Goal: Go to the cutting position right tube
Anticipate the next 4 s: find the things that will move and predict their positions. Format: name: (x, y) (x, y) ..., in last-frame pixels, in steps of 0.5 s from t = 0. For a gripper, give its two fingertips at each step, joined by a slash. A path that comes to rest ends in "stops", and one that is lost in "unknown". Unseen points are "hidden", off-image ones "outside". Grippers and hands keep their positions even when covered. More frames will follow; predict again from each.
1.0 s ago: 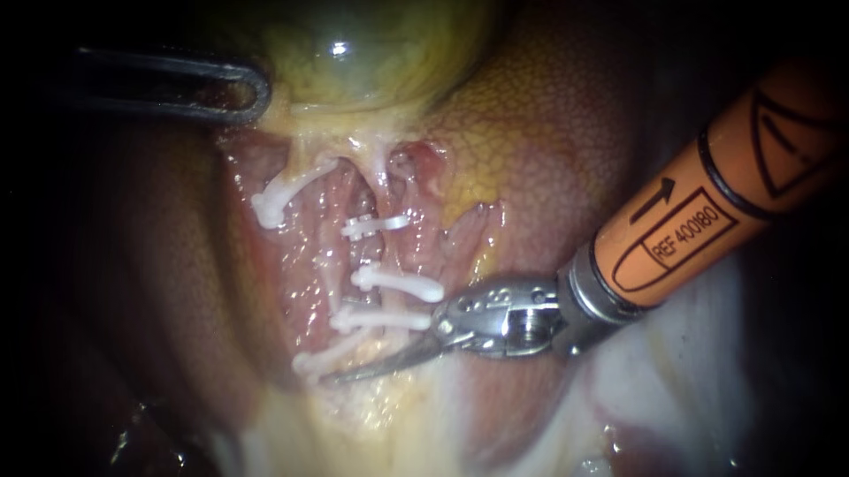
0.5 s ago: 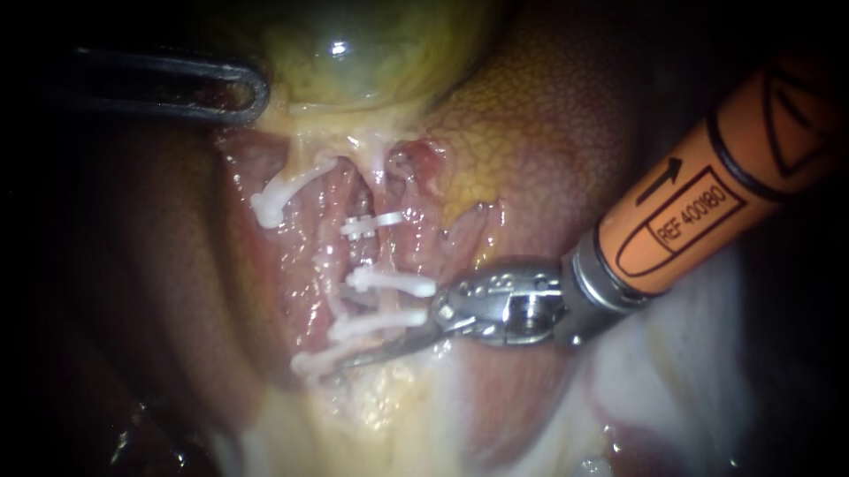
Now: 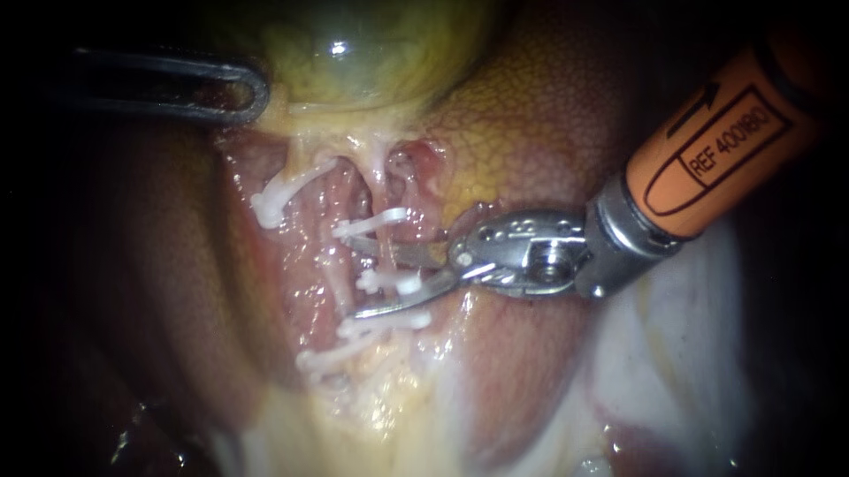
white surgical clip: (370, 223) (374, 224) (378, 225) (376, 227) (350, 230) (362, 230) (366, 229) (370, 233) (362, 224)
right gripper: (350, 315)/(344, 238) (371, 305)/(365, 238) (391, 295)/(386, 237) (401, 288)/(398, 238) (367, 293)/(370, 246) (342, 294)/(337, 250) (322, 295)/(308, 248) (333, 317)/(308, 257) (321, 313)/(281, 248)

